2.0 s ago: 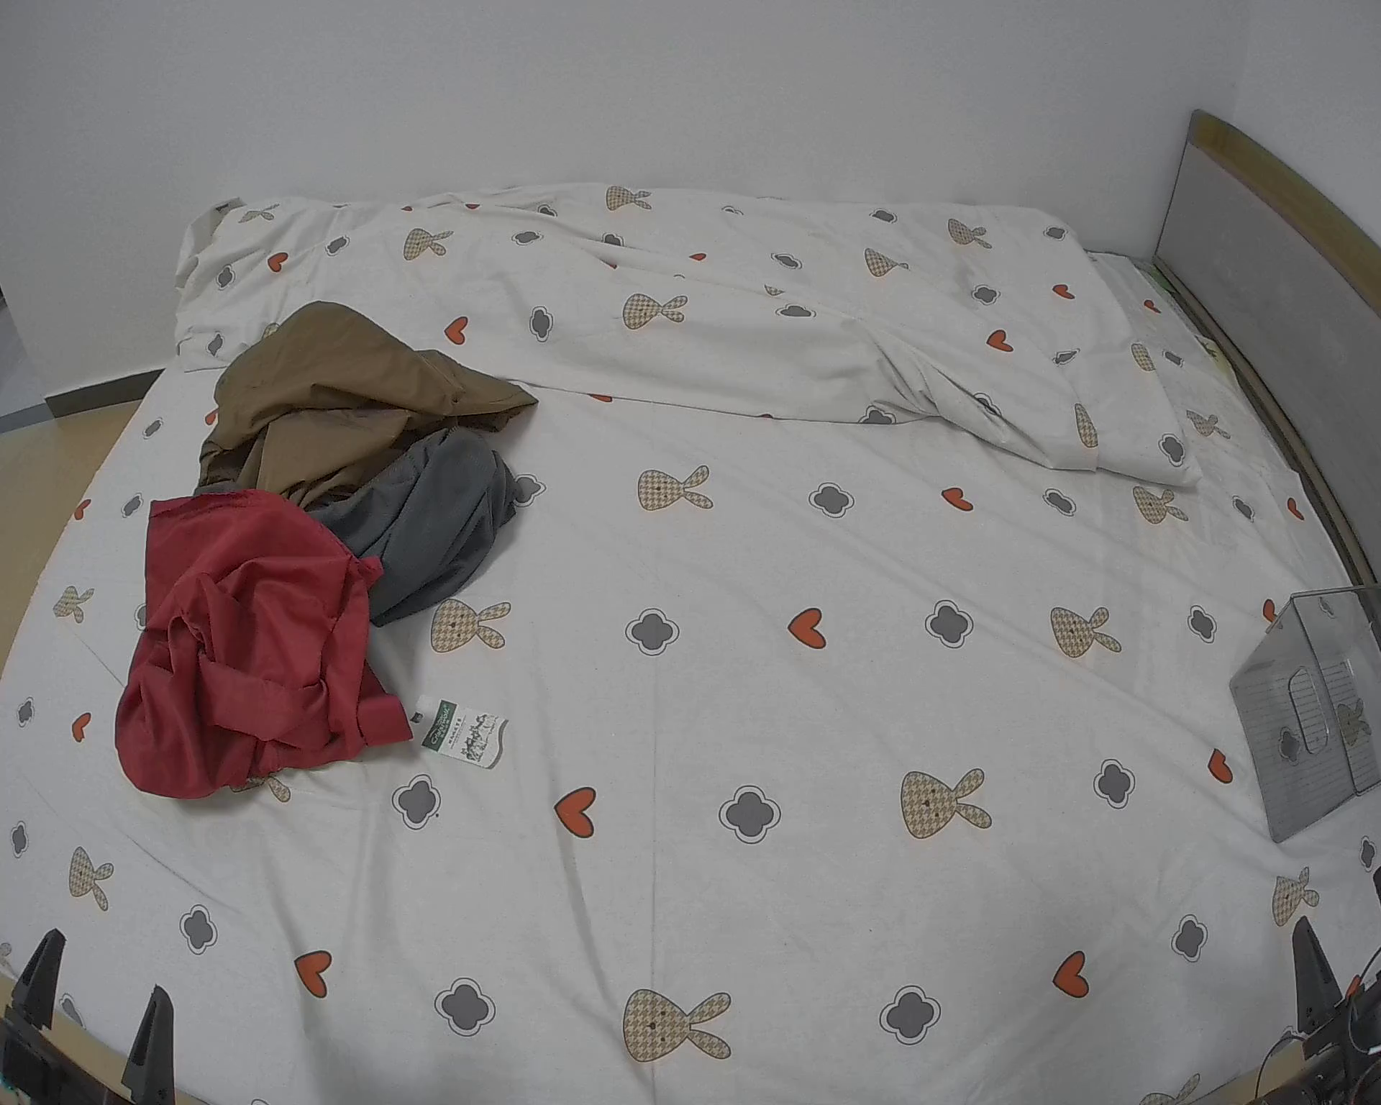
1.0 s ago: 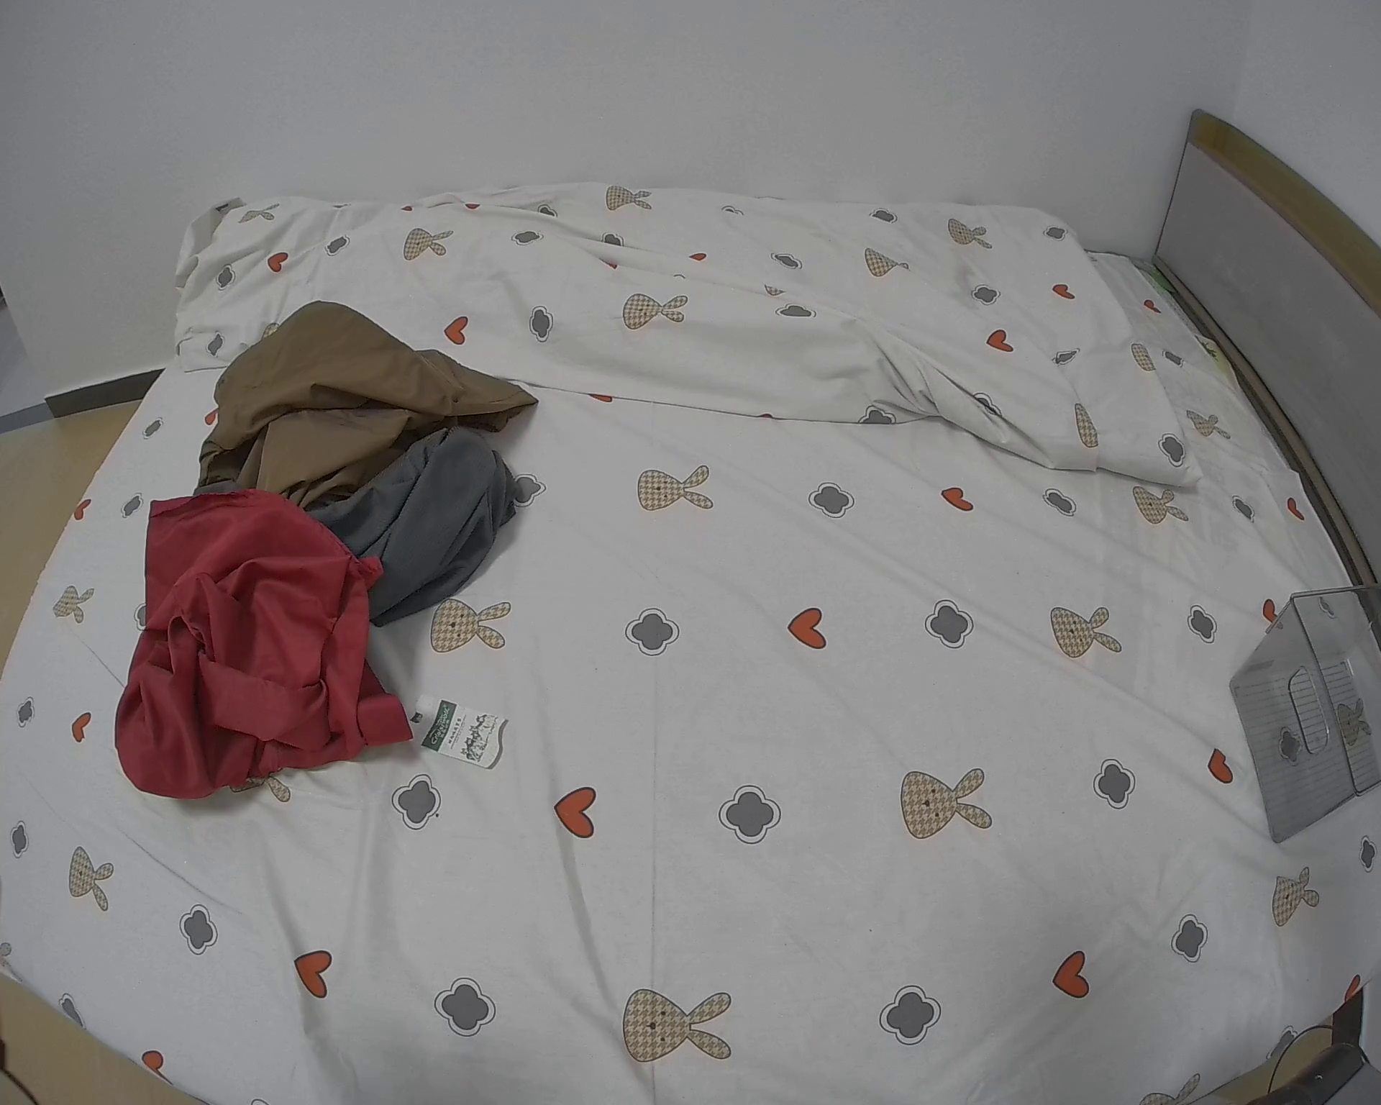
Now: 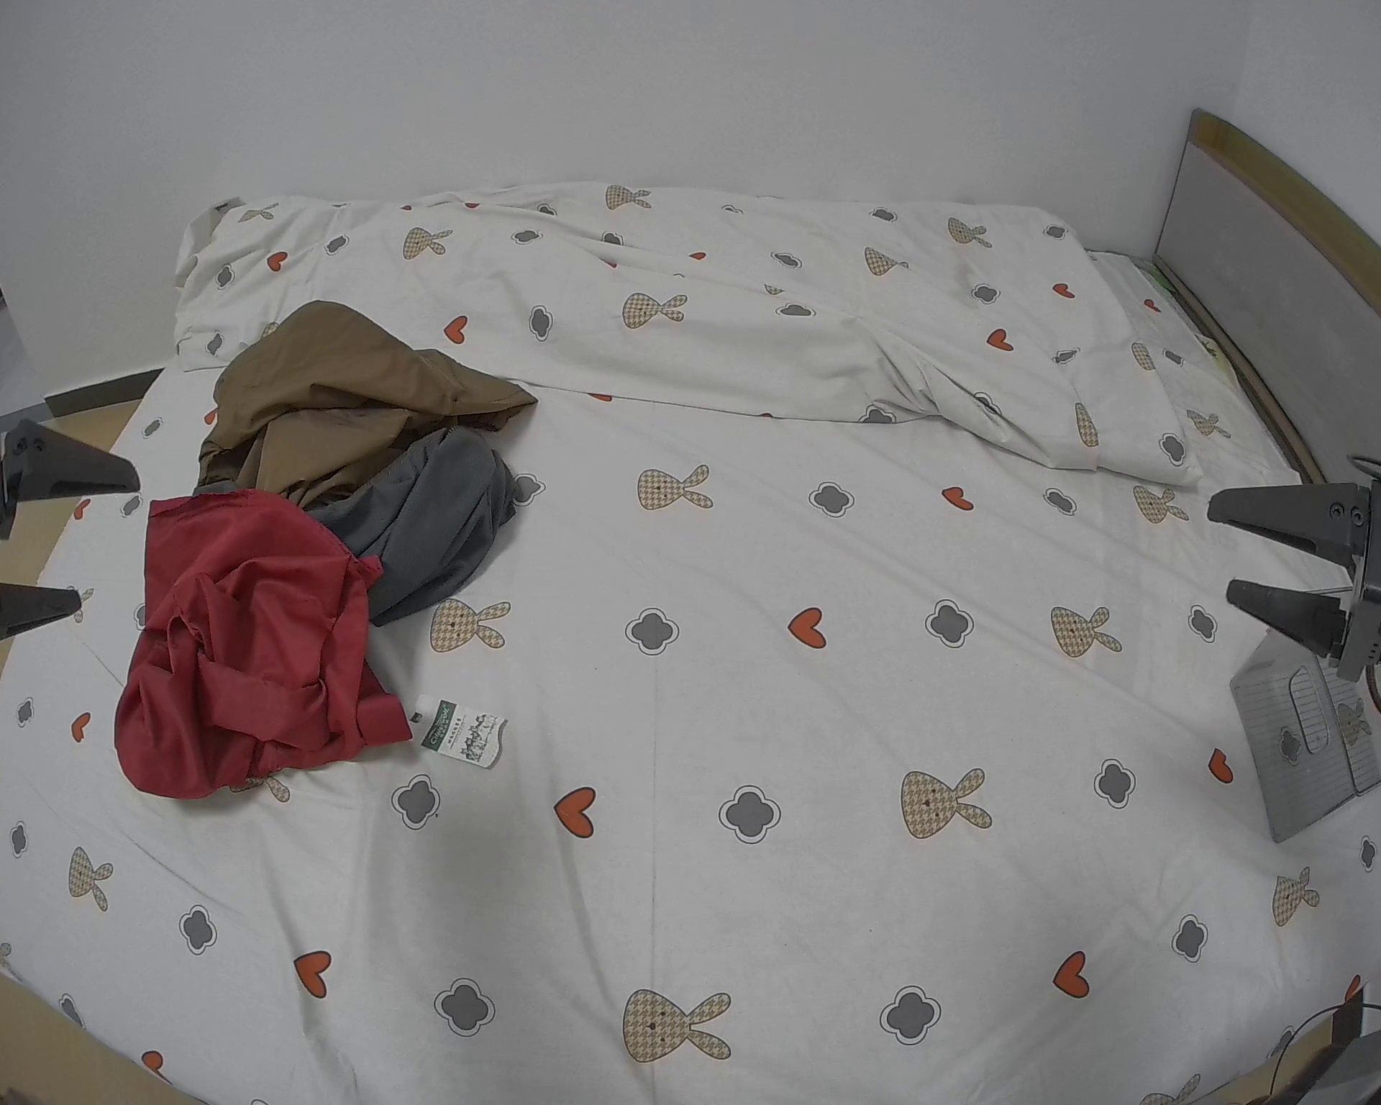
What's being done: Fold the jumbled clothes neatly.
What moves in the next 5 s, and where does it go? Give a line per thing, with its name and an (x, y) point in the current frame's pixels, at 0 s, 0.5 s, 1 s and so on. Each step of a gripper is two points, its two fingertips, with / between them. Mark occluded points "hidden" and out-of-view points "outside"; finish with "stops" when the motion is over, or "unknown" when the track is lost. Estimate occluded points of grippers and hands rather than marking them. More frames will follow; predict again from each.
red button-up shirt: (252, 645) (252, 645) (252, 645) (254, 645) (282, 639) (394, 621) (507, 602) (536, 680) (552, 739) (565, 801) (565, 801)
robot's left gripper: (83, 588)/(138, 473) (96, 584)/(169, 519) (133, 653)/(206, 613) (171, 670)/(237, 631) (218, 640)/(222, 638) (306, 552)/(311, 550) (402, 488)/(408, 484) (496, 577)/(503, 575) (453, 610)/(543, 590) (286, 603)/(401, 555) (151, 602)/(235, 539)
robot's right gripper: (1224, 492)/(1238, 586) (1160, 520)/(1189, 619) (1101, 613)/(1170, 679) (1092, 634)/(1162, 695) (1086, 640)/(1158, 701) (1078, 648)/(1151, 707) (1062, 673)/(1138, 726) (1053, 687)/(1130, 736) (1025, 701)/(1104, 747) (872, 658)/(950, 707) (732, 706)/(814, 743)

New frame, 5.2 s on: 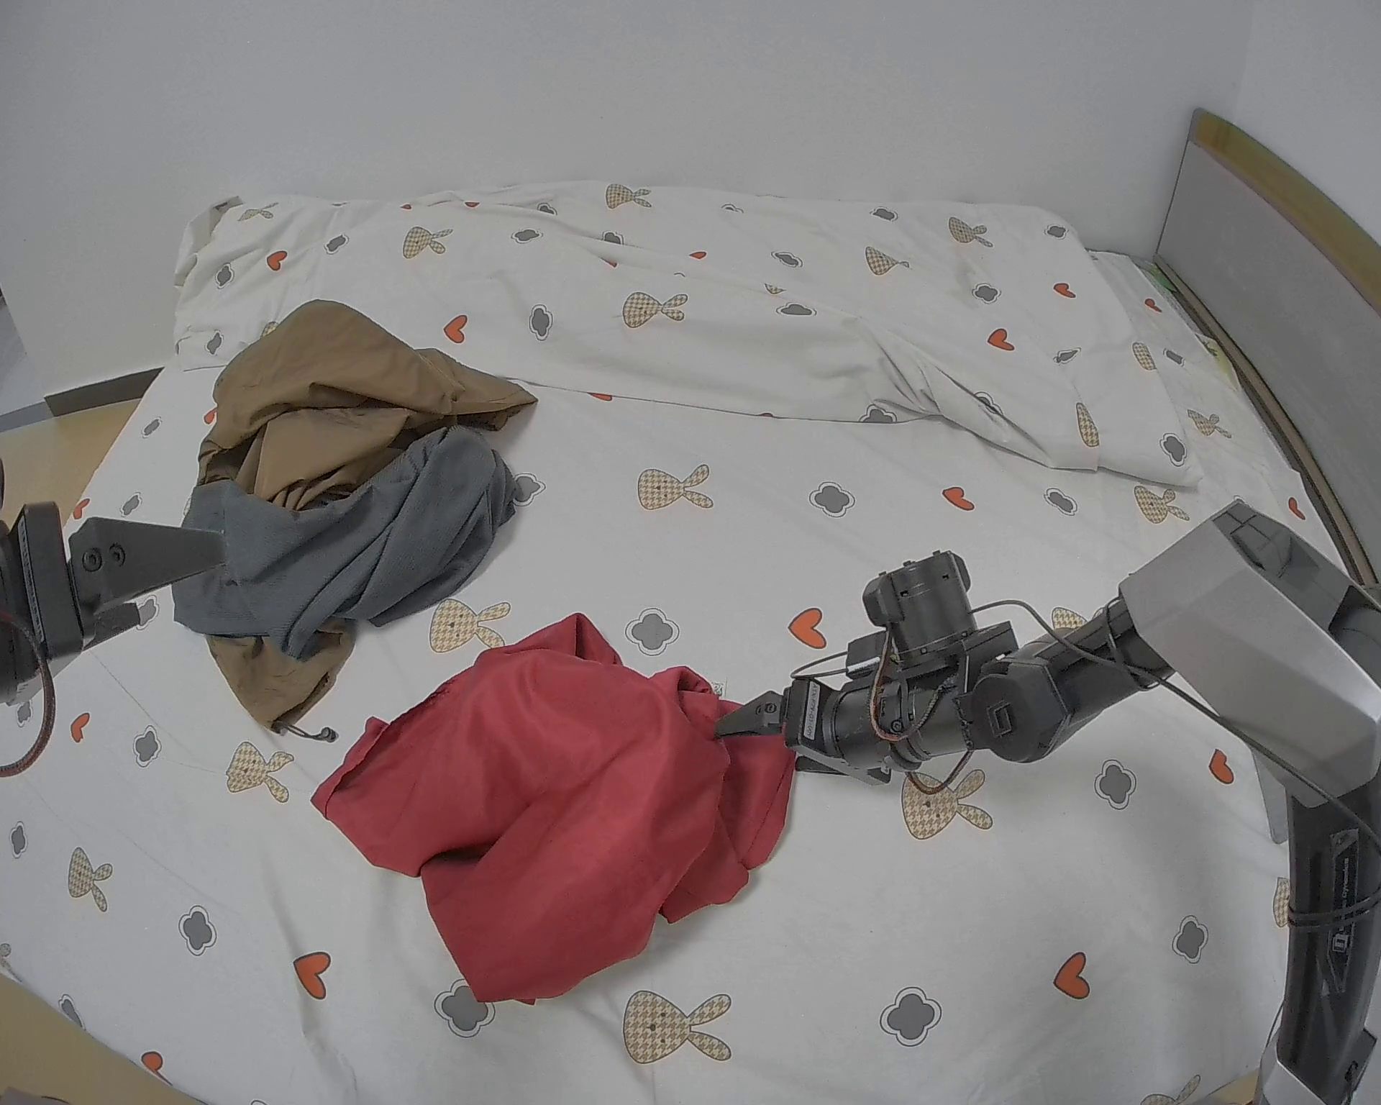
red button-up shirt: (565, 801) (568, 799) (614, 775) (708, 760) (763, 766) (747, 777) (747, 777) (747, 777) (747, 777) (747, 777) (708, 769)
robot's left gripper: (143, 604)/(224, 541) (145, 613)/(228, 554) (146, 615)/(229, 556) (151, 616)/(235, 557) (157, 620)/(243, 560) (183, 618)/(274, 561) (344, 634)/(418, 617) (434, 636)/(496, 634) (516, 658)/(577, 660) (562, 687)/(572, 688) (464, 608)/(467, 608)
robot's right gripper: (719, 717)/(800, 753) (754, 736)/(771, 745) (843, 621)/(847, 625) (1073, 499)/(1076, 504) (1125, 555)/(1170, 600) (1086, 597)/(1155, 631) (1063, 633)/(1133, 661) (1081, 656)/(1148, 681) (1103, 648)/(1166, 671) (1110, 659)/(1172, 680) (1097, 682)/(1162, 702)

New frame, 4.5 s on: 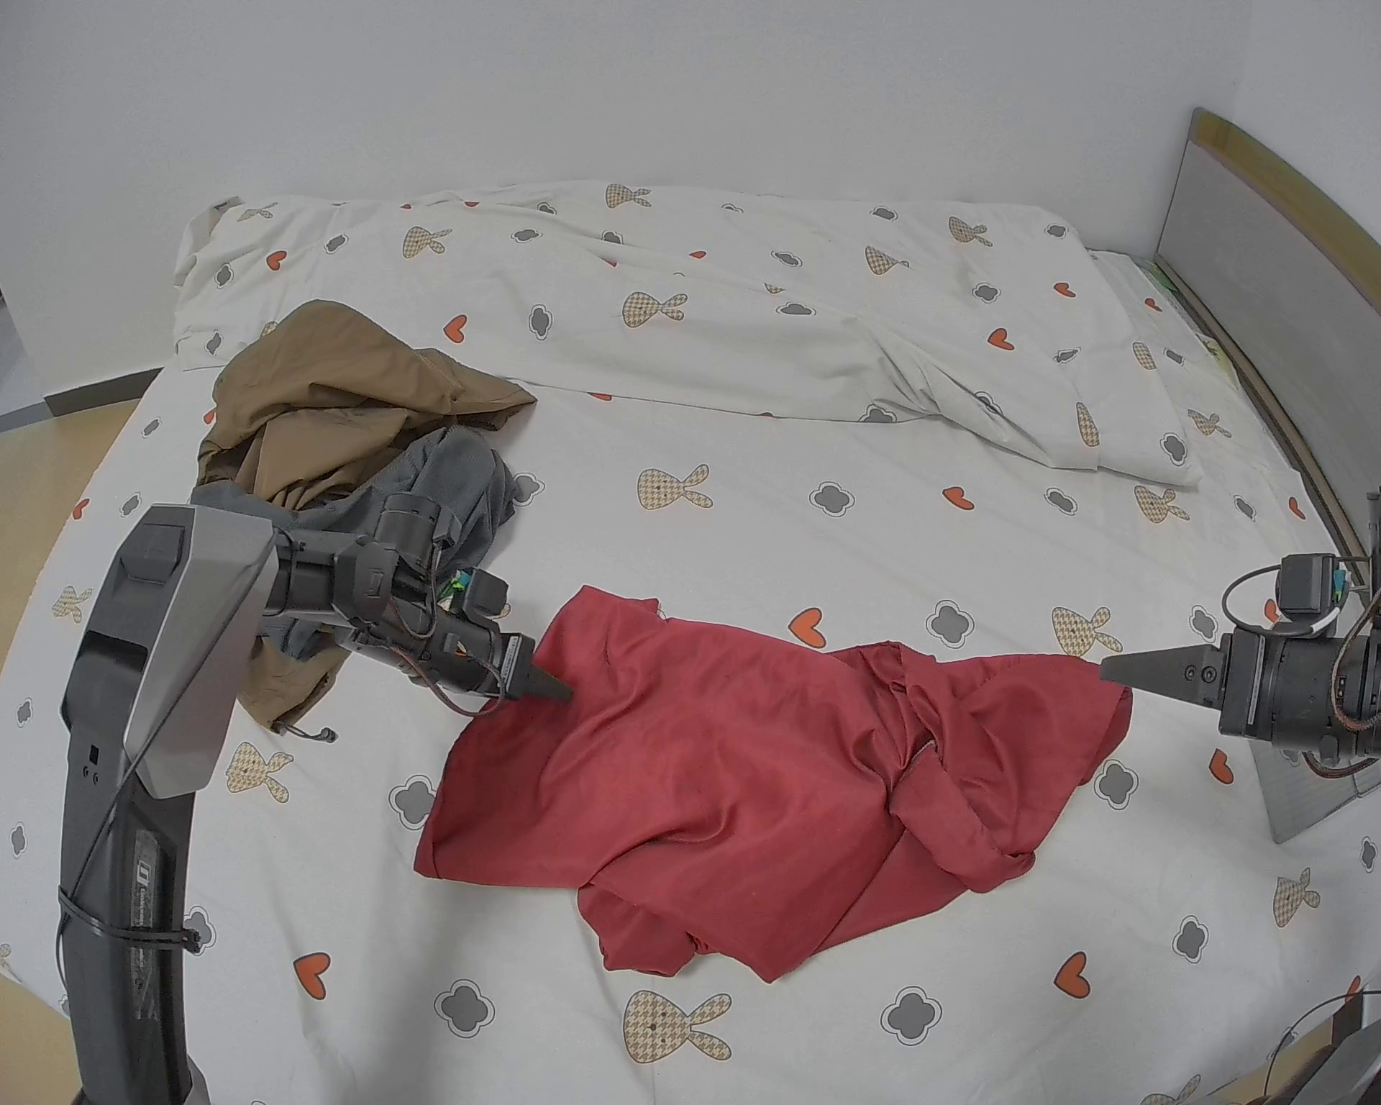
red button-up shirt: (747, 777) (708, 769) (669, 761) (670, 755) (696, 751) (723, 747) (708, 767) (737, 815) (750, 846) (753, 856) (758, 867)
robot's left gripper: (562, 687)/(572, 688) (464, 608)/(467, 608) (338, 554)/(341, 554) (314, 604)/(326, 604) (283, 619)/(347, 623) (279, 624)/(343, 630) (285, 635)/(348, 641) (292, 641)/(355, 647) (306, 650)/(370, 655) (379, 596)/(454, 584) (586, 609)/(591, 608)
robot's right gripper: (1110, 659)/(1172, 680) (1097, 682)/(1162, 702) (1034, 698)/(1109, 718) (912, 699)/(998, 716) (913, 674)/(925, 679) (965, 499)/(968, 504) (976, 548)/(979, 554) (1049, 787)/(1052, 790) (1094, 979)/(1097, 978) (1087, 995)/(1091, 994) (1092, 1052)/(1096, 1049)

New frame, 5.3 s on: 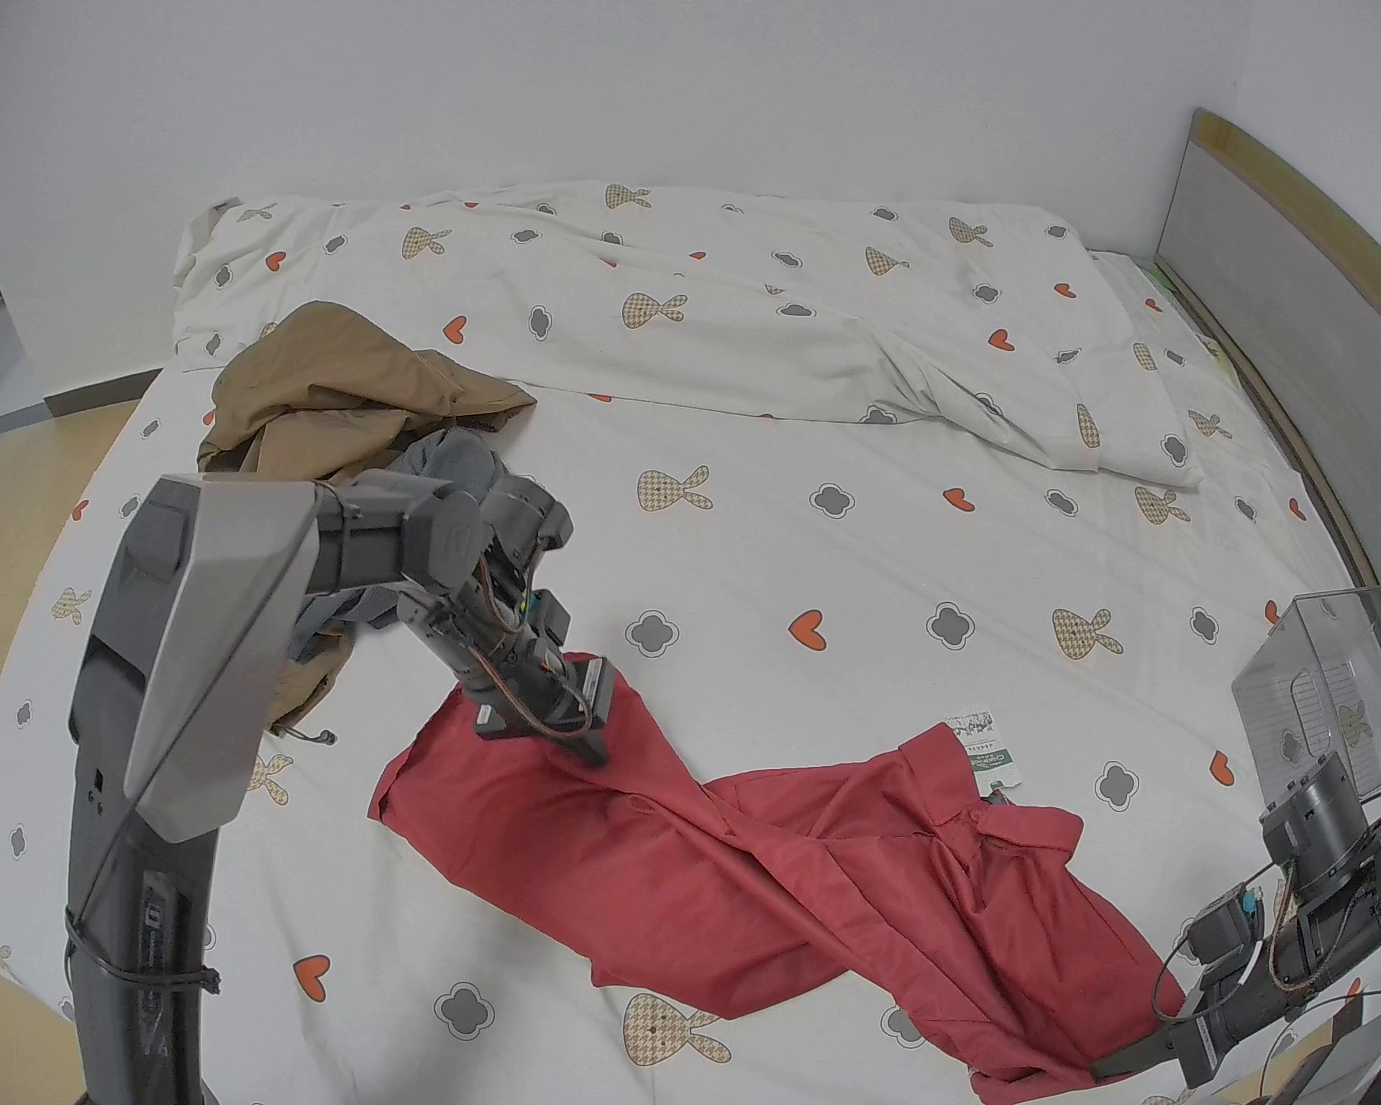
red button-up shirt: (762, 876) (764, 881) (764, 881) (764, 881) (764, 883) (766, 884) (763, 883) (750, 895) (739, 925) (735, 944) (734, 952)
robot's left gripper: (604, 748)/(609, 747) (558, 802)/(661, 796) (593, 667)/(689, 677) (597, 669)/(696, 685) (556, 696)/(660, 714) (580, 727)/(620, 735) (563, 713)/(568, 713) (400, 746)/(406, 747) (275, 982)/(283, 987) (232, 1015)/(349, 1089) (270, 931)/(386, 998)
robot's right gripper: (1095, 1062)/(1098, 1058) (1095, 1064)/(1098, 1061) (1095, 1067)/(1098, 1063) (1094, 1070)/(1097, 1067) (1093, 1070)/(1096, 1066) (1093, 1071)/(1097, 1067) (1099, 1062)/(1102, 1058) (1121, 1030)/(1124, 1026) (1113, 1056)/(1123, 1046) (1093, 1088)/(1168, 1014) (1110, 981)/(1187, 925)

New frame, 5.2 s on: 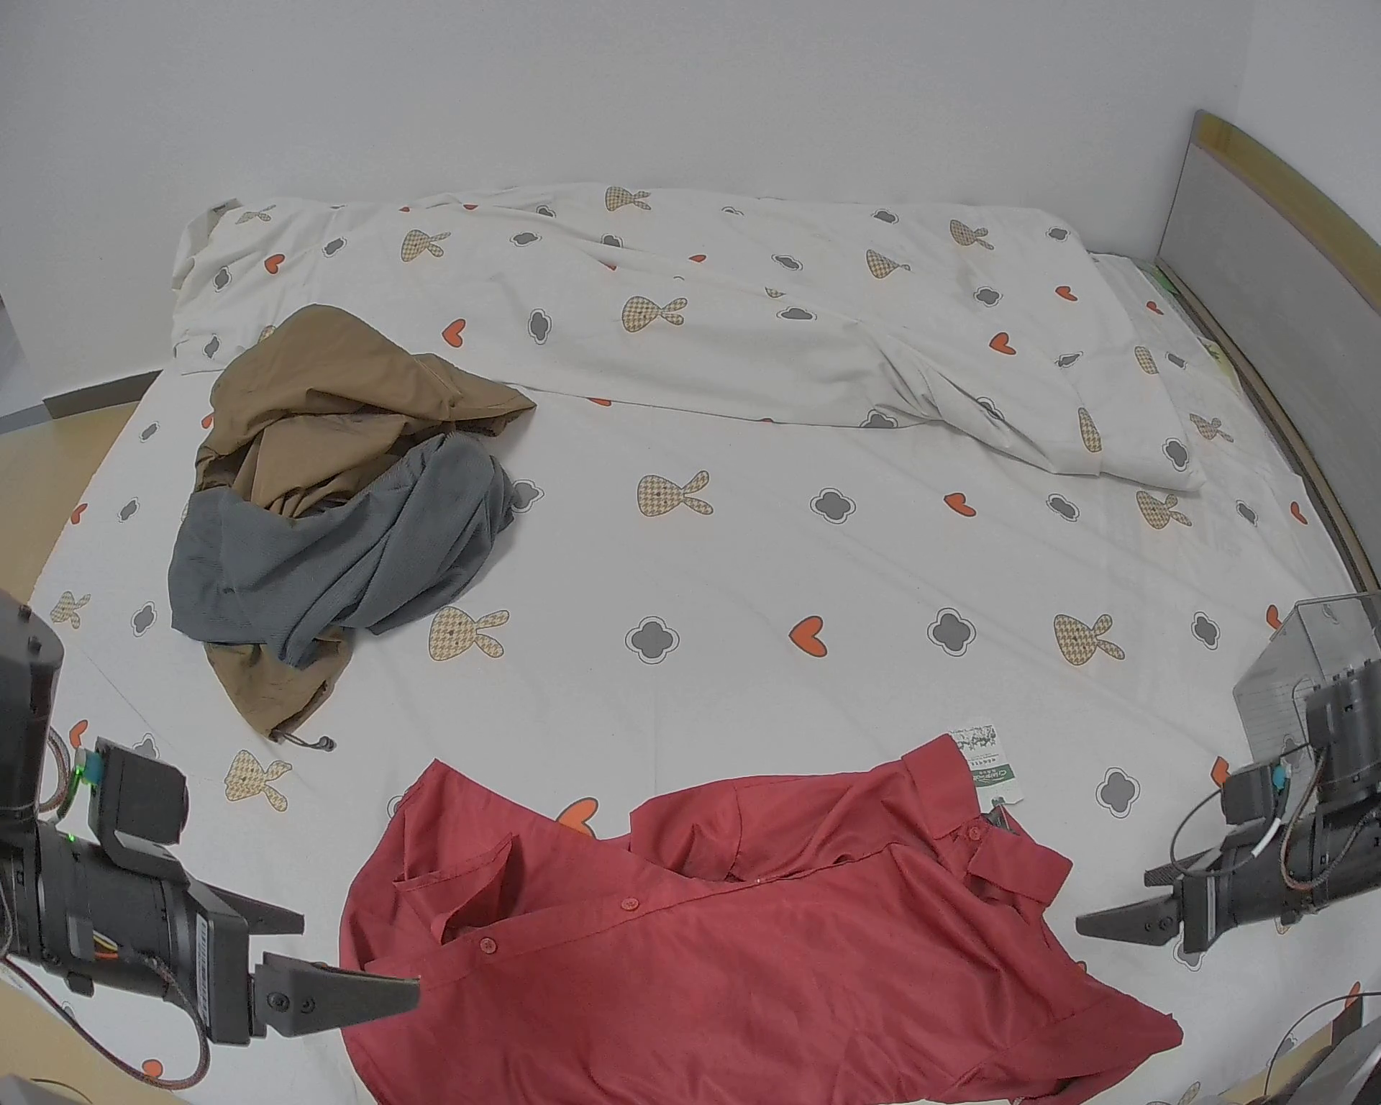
red button-up shirt: (734, 952) (734, 952) (734, 952) (751, 930) (768, 922) (786, 914) (796, 909) (796, 909) (796, 909) (798, 907) (805, 900)
robot's left gripper: (305, 918)/(413, 983) (336, 811)/(403, 851) (330, 768)/(390, 798) (332, 771)/(392, 801) (335, 775)/(396, 804) (343, 783)/(405, 811) (350, 787)/(412, 817) (354, 793)/(417, 823) stops
robot's right gripper: (1083, 918)/(1151, 873) (961, 821)/(1026, 804) (895, 785)/(931, 783) (973, 692)/(978, 693) (1070, 577)/(1076, 579) (1003, 650)/(1079, 662) (1059, 672)/(1120, 695) (1035, 670)/(1081, 705) (1053, 666)/(1086, 713) (1052, 689)/(1058, 698) (1096, 646)/(1098, 649)

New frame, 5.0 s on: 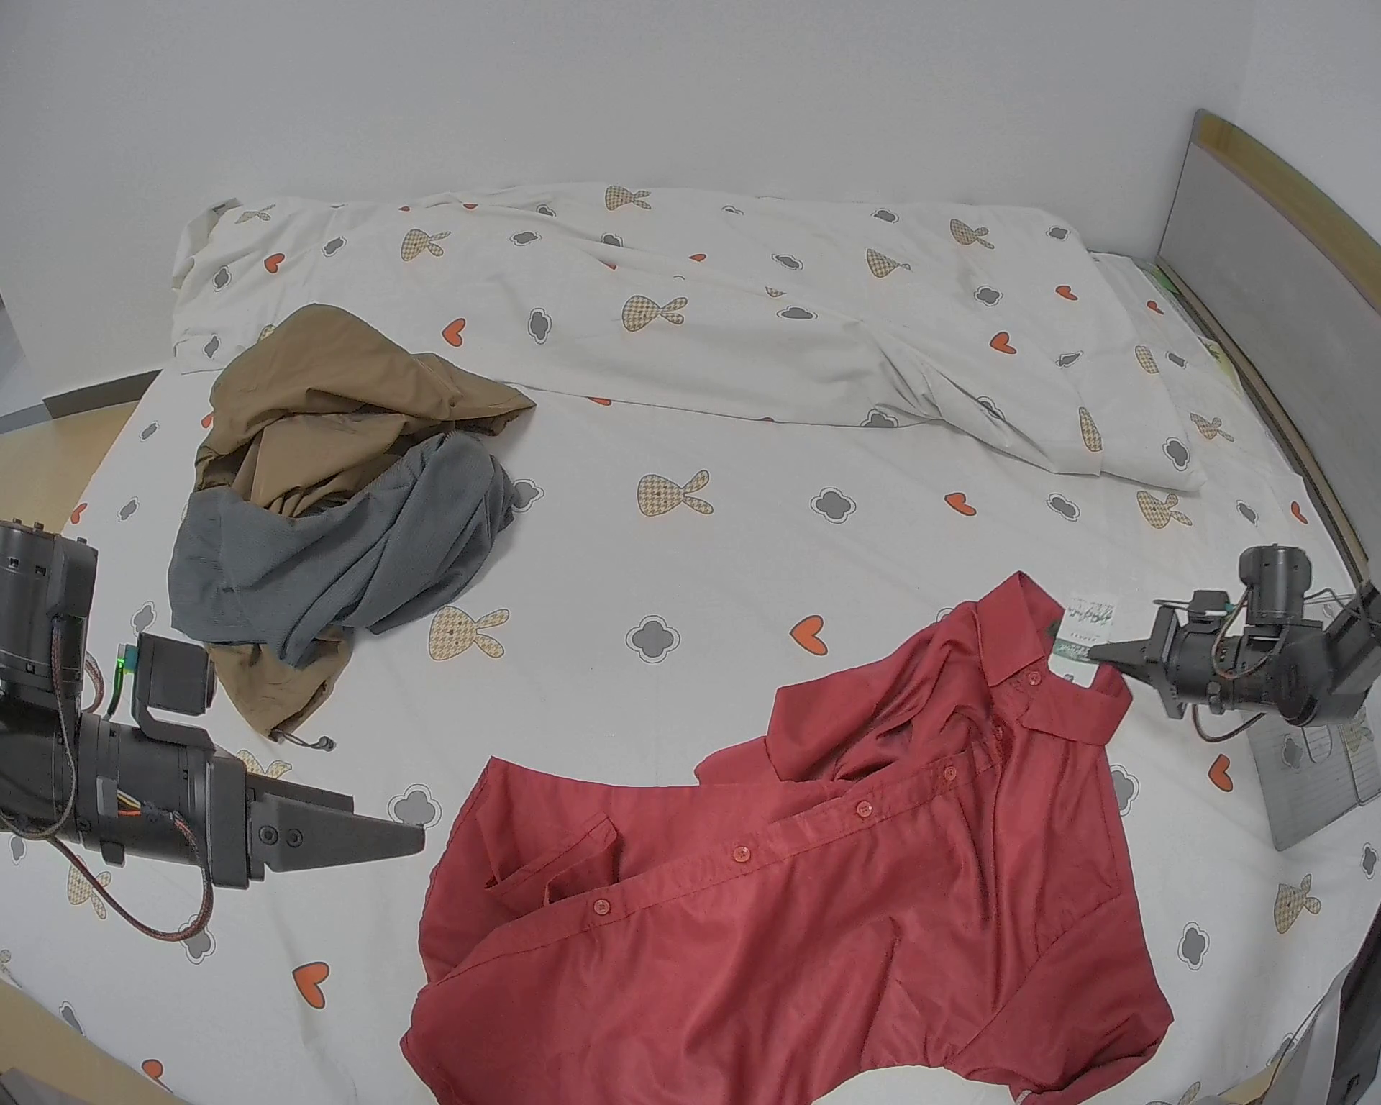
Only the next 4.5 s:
red button-up shirt: (805, 900) (846, 891) (861, 888) (856, 890) (852, 891) (852, 891) (852, 891) (837, 882) (812, 866) (788, 850)
robot's left gripper: (355, 797)/(418, 827) (353, 793)/(416, 823) (353, 784)/(416, 809) (361, 787)/(426, 809) (443, 785)/(515, 782) (531, 770)/(618, 766) (561, 771)/(645, 768) (589, 748)/(593, 747) (466, 566)/(470, 564) (443, 552)/(449, 549)
robot's right gripper: (1096, 646)/(1098, 649) (1229, 605)/(1231, 609) (1228, 625)/(1244, 647) (1210, 614)/(1243, 655) (1122, 635)/(1155, 672) (1111, 672)/(1145, 708) (1108, 690)/(1141, 725) (1104, 703)/(1138, 738) stops

